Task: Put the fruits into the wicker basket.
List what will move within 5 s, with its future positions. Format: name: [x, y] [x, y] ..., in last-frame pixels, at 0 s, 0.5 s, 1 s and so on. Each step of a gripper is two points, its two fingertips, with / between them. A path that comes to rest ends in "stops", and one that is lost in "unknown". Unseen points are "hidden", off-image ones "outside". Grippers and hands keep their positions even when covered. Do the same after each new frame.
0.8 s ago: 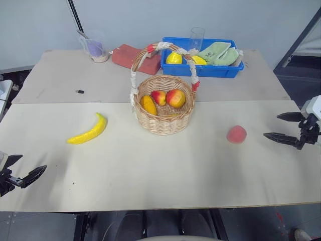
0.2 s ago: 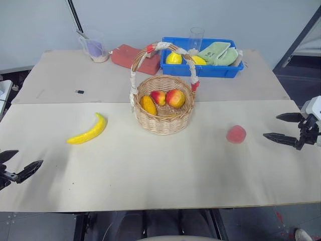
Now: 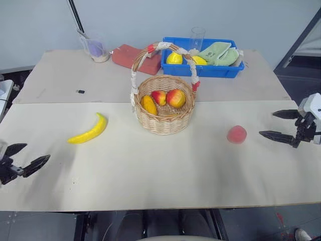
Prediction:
yellow banana: [92, 132] [92, 132] [92, 130] [126, 111] [158, 95] [170, 87] [172, 110] stops
pink peach: [237, 135] [237, 135] [237, 135] [239, 135] [241, 136] [241, 136] [241, 136] [241, 136] [215, 125] [184, 101] [182, 104]
left gripper: [28, 144]/[51, 155] [69, 126]/[85, 140] [88, 132]/[94, 137] [117, 117]/[122, 123] [146, 103]/[150, 110] [164, 91]/[167, 100] [161, 96]/[167, 120] [157, 125]/[156, 155] [146, 121]/[150, 149] [131, 113]/[140, 138] [130, 109]/[141, 134]
right gripper: [272, 114]/[259, 133] [225, 115]/[224, 145] [214, 107]/[213, 138] [222, 105]/[218, 134] [228, 103]/[222, 132] [228, 99]/[219, 126] [238, 104]/[225, 127] [248, 125]/[236, 140] [218, 115]/[209, 132] [185, 94]/[177, 110] [179, 95]/[169, 115]

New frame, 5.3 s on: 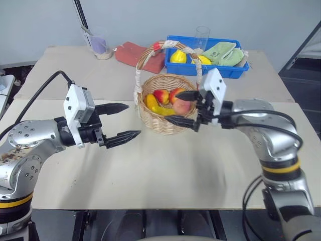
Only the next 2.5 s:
yellow banana: [170, 111] [169, 111] [169, 111] [184, 106] [200, 100] [211, 95]
pink peach: [182, 106] [177, 105] [176, 105] [190, 102] [208, 98] [220, 95]
wicker basket: [167, 97] [167, 97] [166, 97] [183, 92] [204, 87] [218, 82]
left gripper: [129, 106]/[141, 131] [131, 106]/[143, 131] [134, 106]/[146, 132] [130, 108]/[142, 131] [124, 109]/[137, 131] [106, 118]/[120, 138]
right gripper: [175, 95]/[164, 117] [190, 89]/[179, 103] [197, 80]/[188, 82] [214, 83]/[203, 87] [237, 87]/[221, 94] [258, 96]/[238, 108]

